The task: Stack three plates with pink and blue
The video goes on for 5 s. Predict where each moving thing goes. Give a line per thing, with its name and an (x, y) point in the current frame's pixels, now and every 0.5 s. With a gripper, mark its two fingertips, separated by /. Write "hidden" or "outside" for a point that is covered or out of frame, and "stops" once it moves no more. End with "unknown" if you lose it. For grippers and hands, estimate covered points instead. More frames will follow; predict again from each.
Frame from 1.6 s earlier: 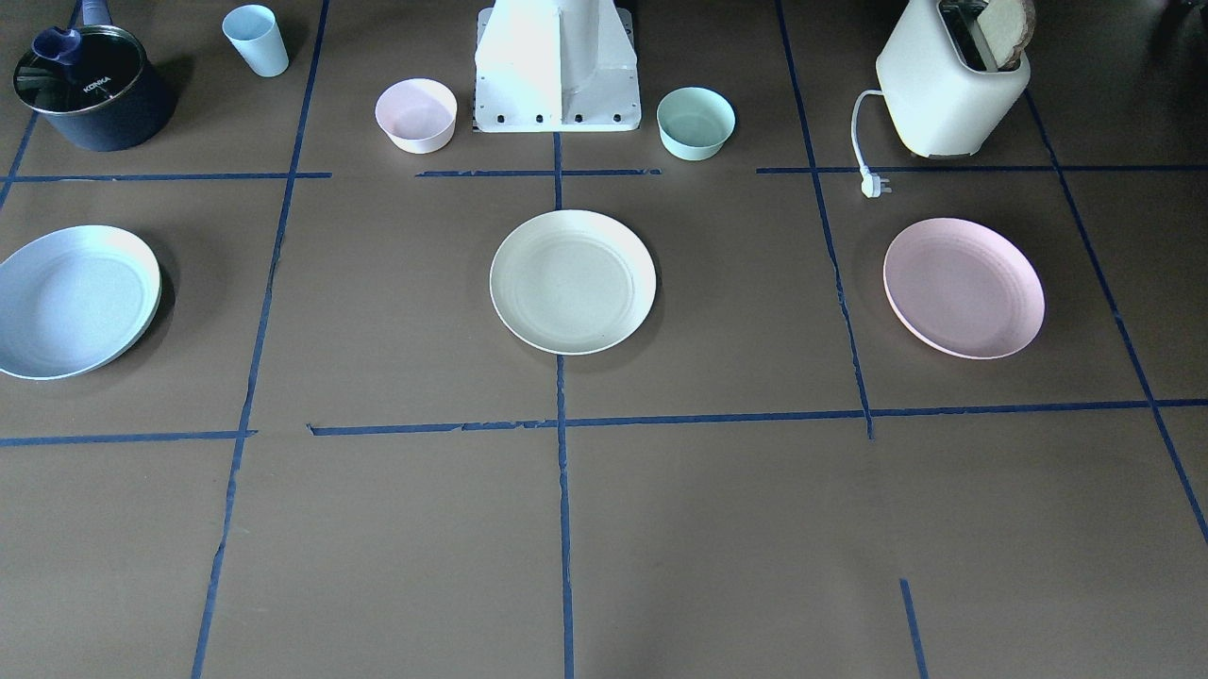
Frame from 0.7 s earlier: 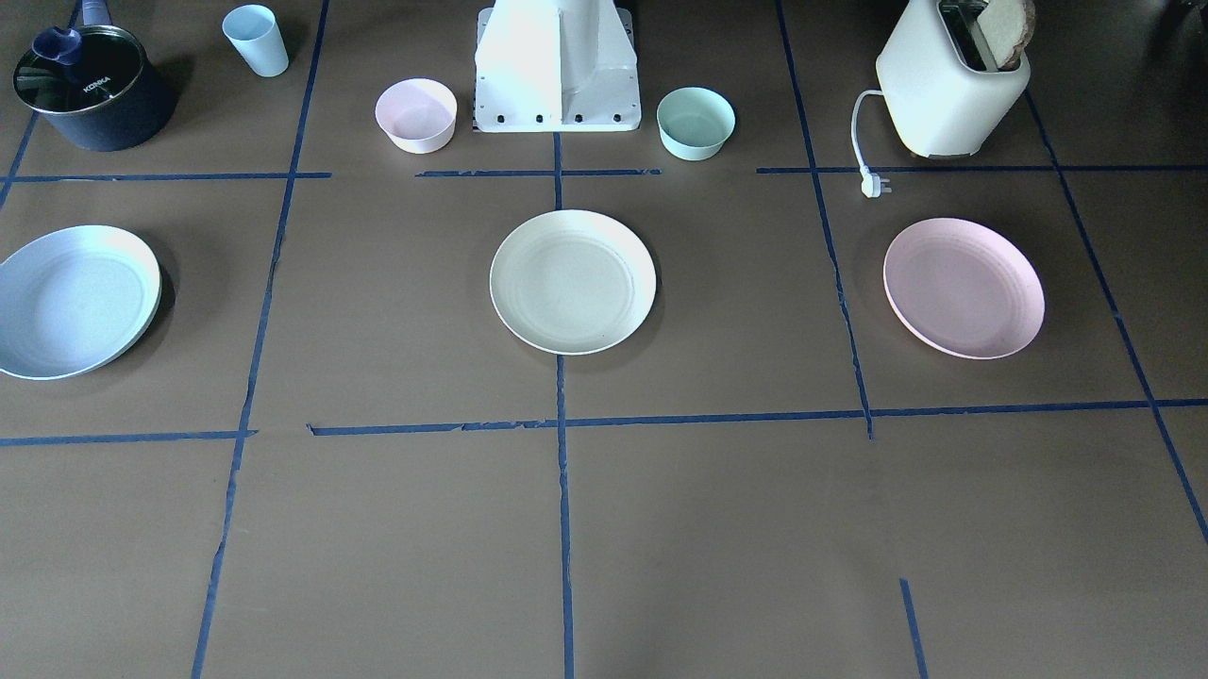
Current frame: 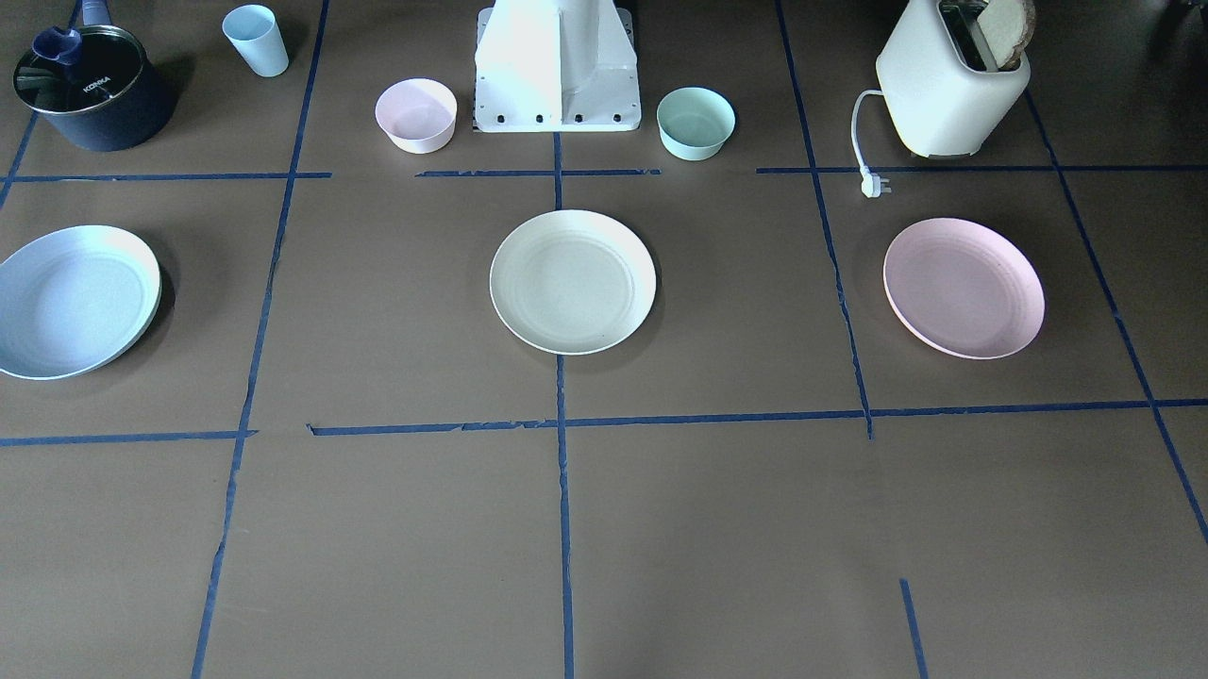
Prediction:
pink plate: (963, 289) (963, 289) (963, 289) (962, 289) (960, 290) (957, 291) (944, 295) (893, 300) (777, 287) (661, 275) (575, 263)
robot's left gripper: outside outside/(1179, 243) (1140, 272)/(1083, 267) (1089, 292)/(1036, 291) (1064, 293)/(1020, 291) (1041, 294)/(1013, 293) (1008, 297)/(1005, 297) (888, 296)/(885, 296) (681, 282)/(678, 282) (661, 262)/(658, 262) (647, 246)/(644, 246)

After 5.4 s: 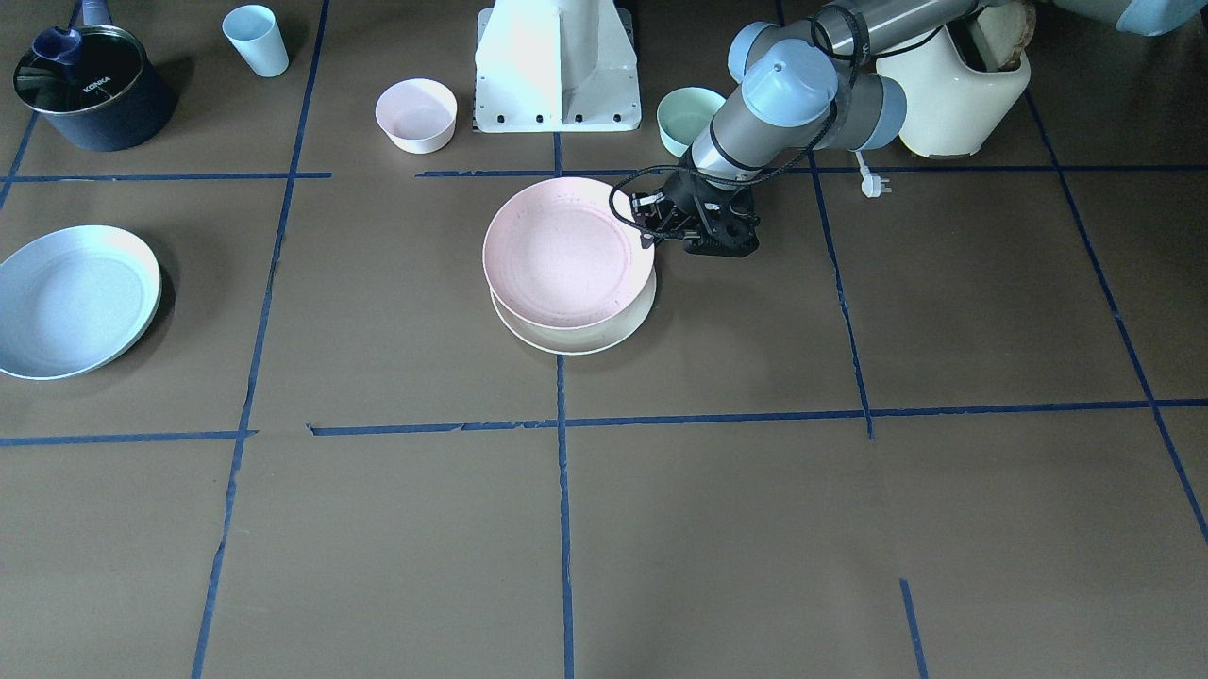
pink plate: (568, 253) (568, 261) (569, 267) (569, 272) stops
light blue plate: (72, 302) (72, 302) (72, 302) (72, 302) (72, 302) (72, 302) (72, 302) (149, 298) (258, 294) (377, 284) (501, 271)
robot's left gripper: (645, 247)/(642, 247) (645, 254)/(642, 253) (658, 254)/(629, 251) (682, 241)/(623, 232) (690, 239)/(630, 232) (696, 237)/(637, 230) (700, 236)/(641, 229) (701, 236)/(642, 229) (702, 236)/(643, 229) (711, 241)/(652, 233) (716, 242)/(657, 235)
robot's right gripper: outside outside outside outside outside (17, 301)/outside (11, 315)/outside (22, 324)/(18, 325) (135, 326)/(132, 328) (383, 302)/(380, 303) (488, 278)/(486, 279)

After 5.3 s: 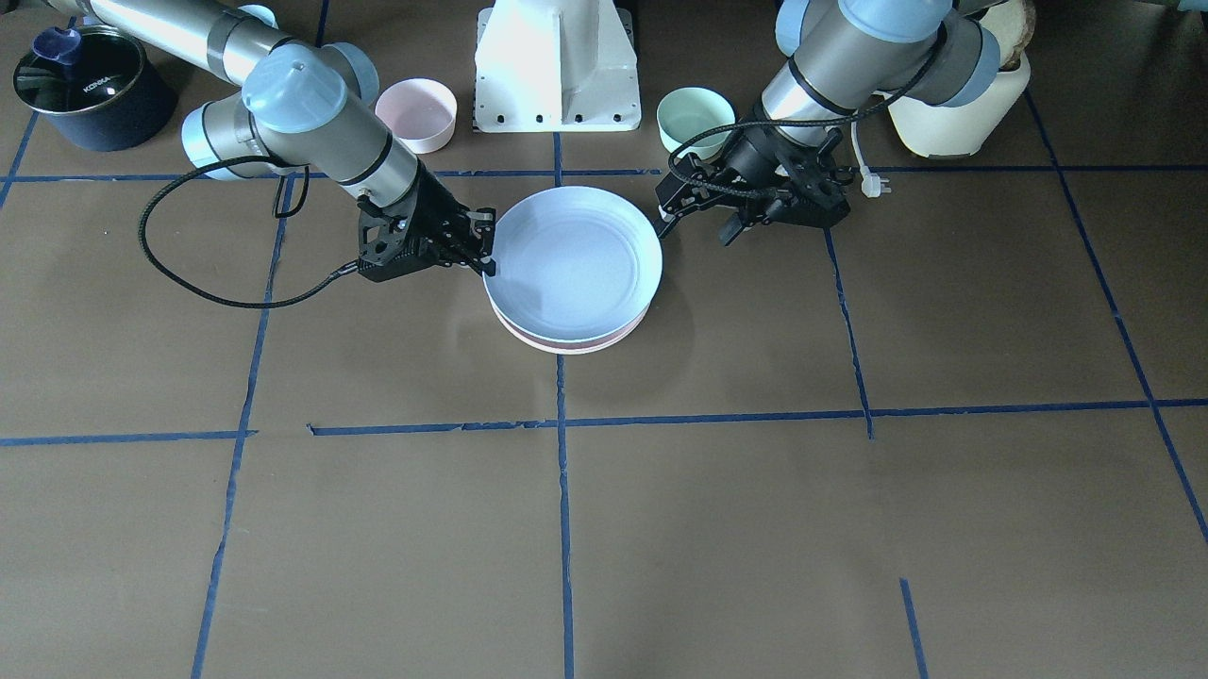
robot's left gripper: (717, 241)/(657, 234) (715, 238)/(656, 230) (715, 237)/(656, 230) (778, 248)/(721, 243) (1015, 265)/(953, 252) outside/(1172, 241) outside outside stops
robot's right gripper: (502, 274)/(500, 275) (497, 274)/(495, 274) (501, 272)/(493, 274) (464, 267)/(411, 277) (232, 307)/(165, 321) outside outside outside stops

